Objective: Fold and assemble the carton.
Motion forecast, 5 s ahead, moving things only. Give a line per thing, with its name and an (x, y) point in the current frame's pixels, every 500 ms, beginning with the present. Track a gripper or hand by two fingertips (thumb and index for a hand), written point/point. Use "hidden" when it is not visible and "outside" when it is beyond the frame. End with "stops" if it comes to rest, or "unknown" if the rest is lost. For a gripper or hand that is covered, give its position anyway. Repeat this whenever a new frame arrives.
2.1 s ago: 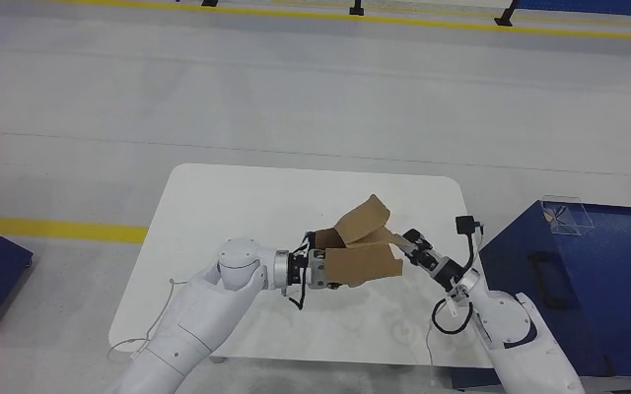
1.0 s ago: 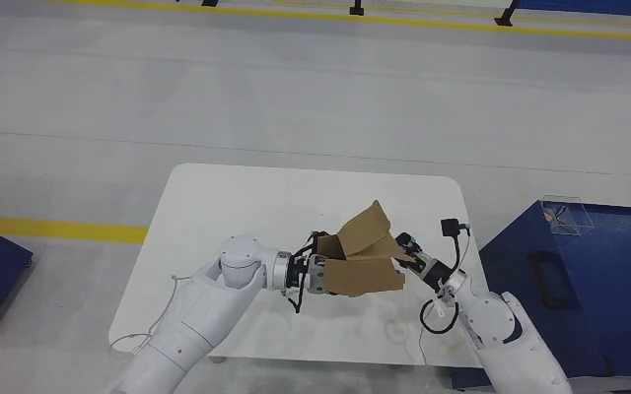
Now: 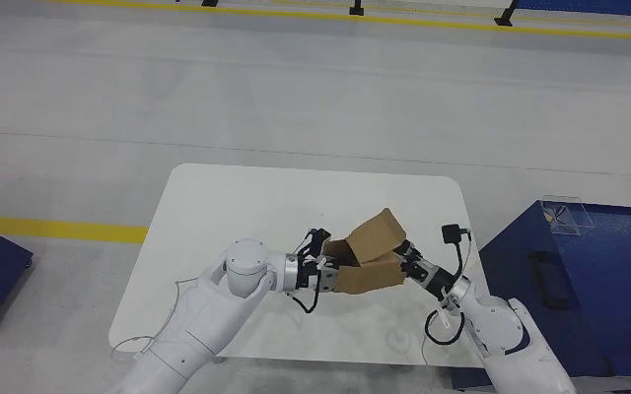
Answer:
brown cardboard carton: (367, 255) (367, 254) (361, 248) (356, 244) (362, 248) (365, 246) (371, 249) (371, 251) (369, 252) stops
robot's left gripper: (373, 277)/(373, 276) (371, 273)/(372, 273) (367, 267)/(367, 267) (362, 262)/(362, 261) (368, 267)/(368, 266) (370, 263)/(371, 262) (375, 264)/(375, 264) (373, 270)/(373, 269) stops
robot's right gripper: (381, 251)/(394, 245) (379, 252)/(392, 246) (403, 242)/(413, 239) (389, 266)/(405, 258) (373, 266)/(392, 256) (383, 257)/(400, 248) (394, 228)/(424, 222) (378, 230)/(412, 222) (370, 243)/(405, 231) (363, 246)/(400, 233) (364, 245)/(399, 233)

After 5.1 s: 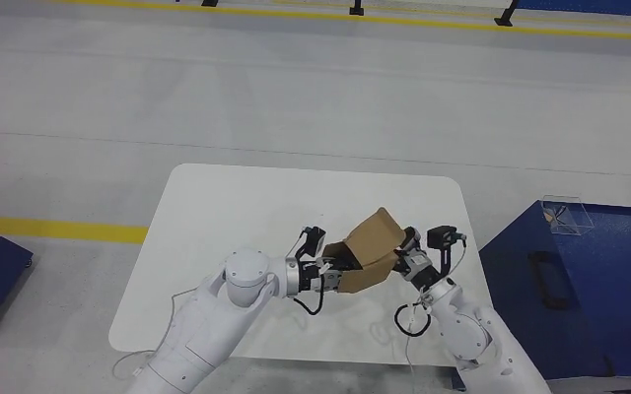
brown cardboard carton: (366, 254) (358, 247) (362, 246) (366, 248) (370, 250) (374, 252) (374, 253) (374, 253) (374, 253) (376, 250) (378, 247)
robot's right gripper: (369, 241)/(404, 231) (381, 253)/(413, 251) (383, 258)/(393, 259) (392, 249)/(397, 251) (391, 248)/(397, 249) (385, 251)/(392, 252) (401, 242)/(406, 249) (386, 255)/(389, 260) (410, 239)/(409, 241) (448, 228)/(448, 231) (448, 228)/(448, 231)

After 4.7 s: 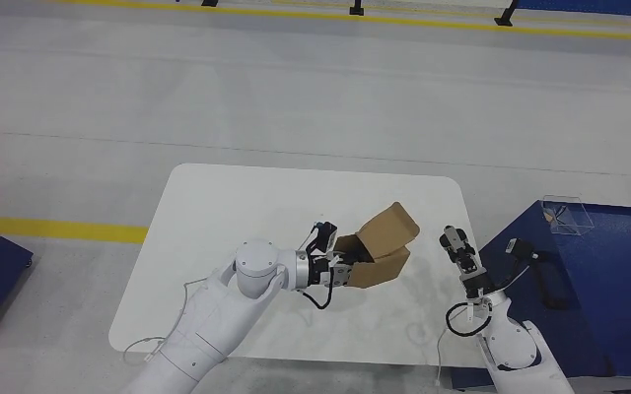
brown cardboard carton: (377, 249) (379, 246) (370, 243) (357, 243) (344, 253) (330, 262) (314, 262) (317, 267) stops
robot's left gripper: (382, 269)/(382, 268) (384, 267)/(384, 266) (380, 268)/(380, 268) (372, 269)/(372, 268) (370, 268)/(370, 267) (351, 269)/(351, 268) (334, 285)/(334, 285) (331, 284)/(330, 283) (359, 297)/(323, 263) (338, 300)/(297, 252) (335, 298)/(297, 248)
robot's right gripper: (448, 228)/(448, 231) (448, 228)/(448, 231) (448, 228)/(448, 231) (448, 228)/(448, 231) (448, 228)/(448, 231) (448, 228)/(448, 231) (448, 228)/(448, 231) (448, 228)/(448, 231) (448, 228)/(448, 231) (448, 228)/(448, 231) (437, 217)/(444, 224)

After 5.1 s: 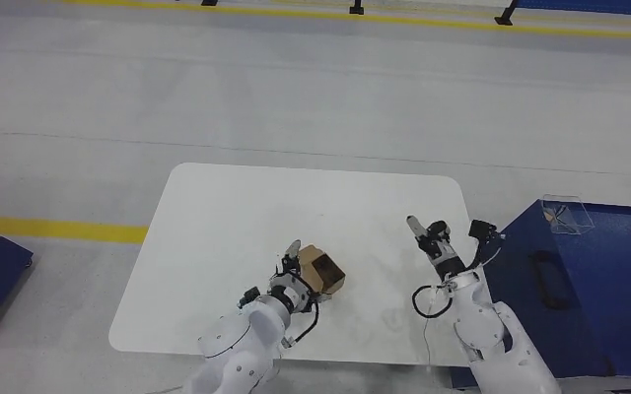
robot's left gripper: (325, 295)/(295, 240) (271, 310)/(303, 266) (279, 309)/(314, 270) (286, 313)/(322, 274) (312, 317)/(346, 278) (313, 302)/(341, 261) (327, 287)/(341, 252) (327, 287)/(341, 252) (327, 287)/(341, 252) (316, 274)/(315, 240) (303, 266)/(293, 238)
robot's right gripper: (410, 218)/(433, 224) (346, 248)/(390, 234) (332, 264)/(374, 249) (329, 266)/(372, 251) (339, 250)/(384, 236) (345, 259)/(388, 242) (345, 281)/(385, 258) (334, 259)/(376, 241) (335, 233)/(379, 225) (322, 252)/(366, 234) (322, 251)/(366, 234)

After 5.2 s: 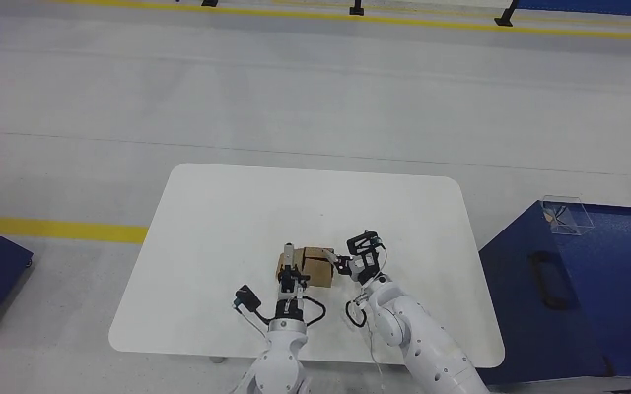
brown cardboard carton: (308, 267) (308, 267) (308, 267) (309, 263) (310, 260) (311, 260) (308, 253) (318, 258) (322, 261) (321, 260) (312, 253)
robot's left gripper: (299, 272)/(288, 244) (293, 281)/(281, 254) (297, 279)/(286, 252) (294, 273)/(280, 247) (285, 262)/(272, 238) (287, 257)/(275, 228) (285, 244)/(265, 222) (297, 241)/(272, 226) (302, 246)/(278, 229) (294, 244)/(266, 230) (316, 260)/(289, 245)
robot's right gripper: (322, 251)/(366, 234) (322, 255)/(366, 236) (321, 255)/(365, 236) (320, 256)/(364, 237) (320, 256)/(364, 236) (320, 254)/(364, 235) (318, 256)/(363, 236) (323, 252)/(368, 234) (348, 239)/(394, 227) (340, 265)/(381, 245) (322, 244)/(364, 228)

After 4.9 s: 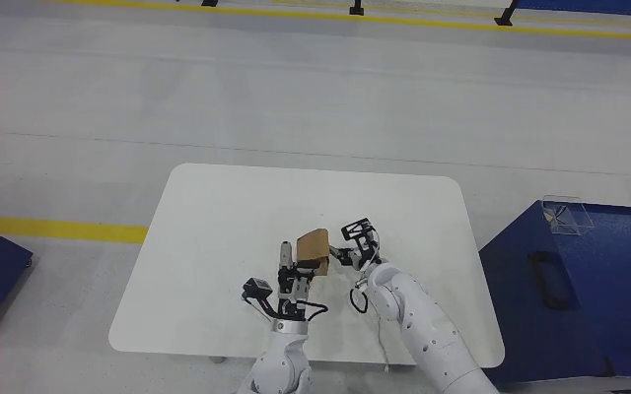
robot's left gripper: (311, 257)/(284, 243) (317, 259)/(291, 243) (269, 255)/(293, 224) (270, 255)/(292, 224) (270, 255)/(292, 224) (259, 261)/(283, 226) (265, 259)/(288, 225) (267, 258)/(296, 223) (277, 256)/(302, 229) (286, 263)/(306, 235) (295, 266)/(314, 240)
robot's right gripper: (326, 249)/(368, 231) (323, 235)/(365, 222) (333, 229)/(381, 216) (333, 229)/(381, 216) (333, 229)/(381, 216) (360, 220)/(410, 214) (364, 217)/(413, 213) (346, 218)/(386, 216) (327, 228)/(365, 223) stops

